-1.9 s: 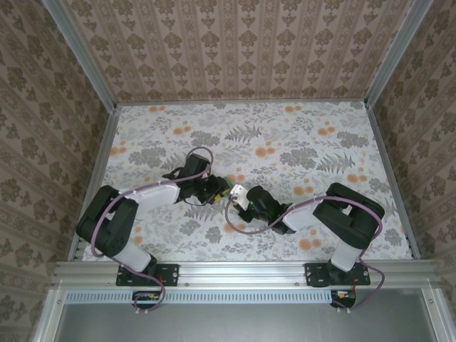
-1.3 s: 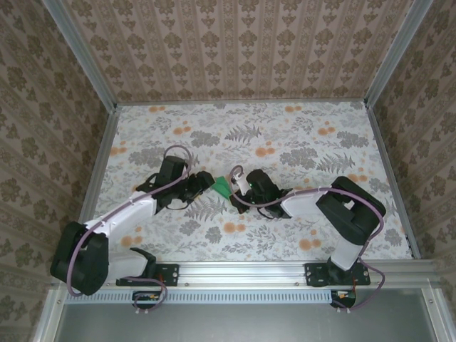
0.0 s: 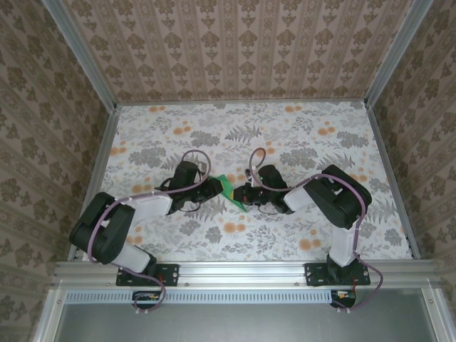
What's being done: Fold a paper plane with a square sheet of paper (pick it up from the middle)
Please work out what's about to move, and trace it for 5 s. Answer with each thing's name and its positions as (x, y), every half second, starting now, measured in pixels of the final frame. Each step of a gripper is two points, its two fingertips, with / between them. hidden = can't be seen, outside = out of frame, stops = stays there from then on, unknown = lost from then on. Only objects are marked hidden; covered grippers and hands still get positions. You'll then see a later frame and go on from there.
green paper sheet: (229, 191) (231, 190) (233, 189) (239, 189) (241, 189) (242, 188) (243, 188) (244, 190) (240, 192) stops
robot's left gripper: (218, 190)/(222, 187) (224, 188)/(227, 186) (227, 189)/(229, 188) (228, 188)/(230, 187) (230, 188)/(231, 187) (232, 186)/(234, 185) (232, 186)/(234, 185) (231, 185)/(233, 184) (232, 187)/(234, 186) stops
robot's right gripper: (231, 196)/(231, 196) (233, 196)/(233, 196) (233, 195)/(234, 196) (236, 197)/(240, 199) (239, 200)/(248, 198) (239, 203)/(252, 194) (247, 197)/(251, 194) (246, 198)/(247, 197) (240, 200)/(242, 199) stops

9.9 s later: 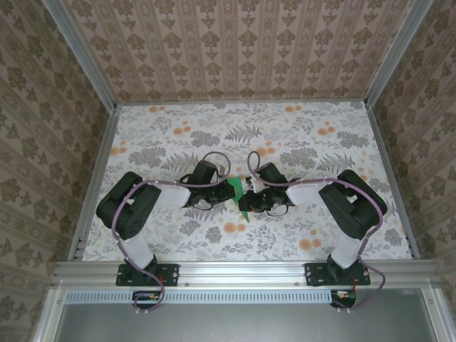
robot's right gripper: (238, 209)/(242, 209) (241, 212)/(245, 211) (243, 213)/(244, 213) (243, 207)/(246, 207) (241, 210)/(244, 210) (242, 213)/(245, 213) (240, 216)/(243, 216) (240, 217)/(243, 217) (243, 223)/(245, 223) (240, 212)/(243, 212) (239, 211)/(241, 211)

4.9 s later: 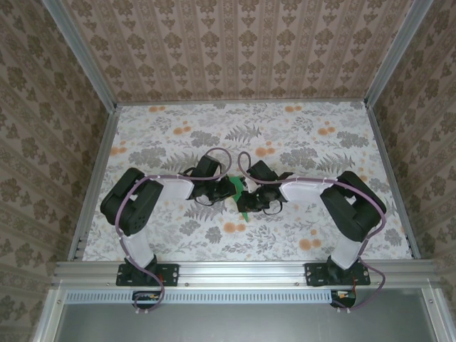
robot's left gripper: (233, 194)/(235, 193) (229, 184)/(231, 183) (234, 186)/(237, 186) (237, 194)/(240, 194) (232, 187)/(235, 187) (228, 183)/(231, 183) (220, 177)/(222, 177) (210, 172)/(216, 171) (212, 180)/(226, 178) (227, 195)/(238, 192) (236, 191)/(237, 191)
robot's right gripper: (238, 210)/(241, 210) (240, 211)/(242, 212) (240, 212)/(242, 212) (240, 211)/(242, 211) (241, 212)/(242, 212) (240, 212)/(242, 212) (241, 212)/(242, 212) (239, 207)/(247, 207) (260, 185)/(276, 188) (264, 190)/(281, 193) (264, 188)/(282, 192)

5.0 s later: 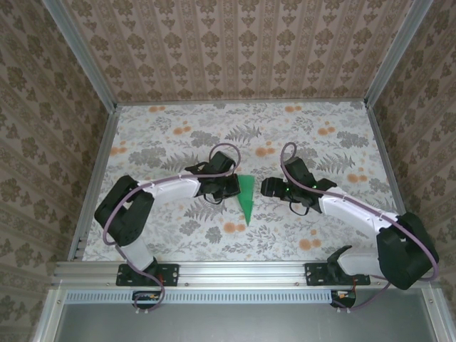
green paper sheet: (246, 196) (254, 197) (251, 200) (249, 201) (249, 202) (253, 202) (257, 200) (257, 200) (256, 200) (256, 199) (257, 184)
robot's left gripper: (237, 191)/(237, 191) (246, 189)/(246, 189) (240, 197)/(241, 197) (240, 199)/(240, 199) (239, 199)/(240, 199) (233, 197)/(237, 195) (199, 192)/(215, 185) (185, 197)/(206, 188) (182, 199)/(204, 190) stops
robot's right gripper: (264, 188)/(282, 192) (260, 187)/(273, 191) (254, 200)/(262, 201) (248, 204)/(256, 205) (244, 212)/(255, 211) (254, 207)/(255, 207) (261, 202)/(263, 202) (256, 203)/(262, 202) (254, 203)/(260, 201) (256, 202)/(257, 202) (259, 185)/(261, 185)

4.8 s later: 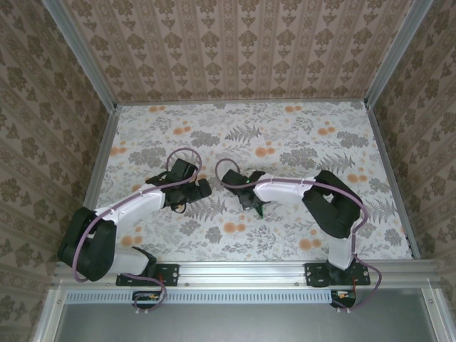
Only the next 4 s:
green paper sheet: (256, 196) (258, 167) (259, 161) stops
robot's left gripper: (182, 200)/(205, 191) (183, 200)/(205, 191) (182, 201)/(205, 192) (181, 196)/(205, 188) (144, 170)/(169, 161) (120, 182)/(145, 173) (133, 166)/(158, 164) (137, 165)/(162, 164) (137, 162)/(161, 161)
robot's right gripper: (256, 198)/(257, 198) (259, 169)/(261, 169) (259, 167)/(262, 167) (256, 164)/(266, 164) (279, 135)/(306, 139) (325, 154)/(350, 162) (312, 154)/(337, 158) (307, 154)/(331, 156) (305, 155)/(330, 155)

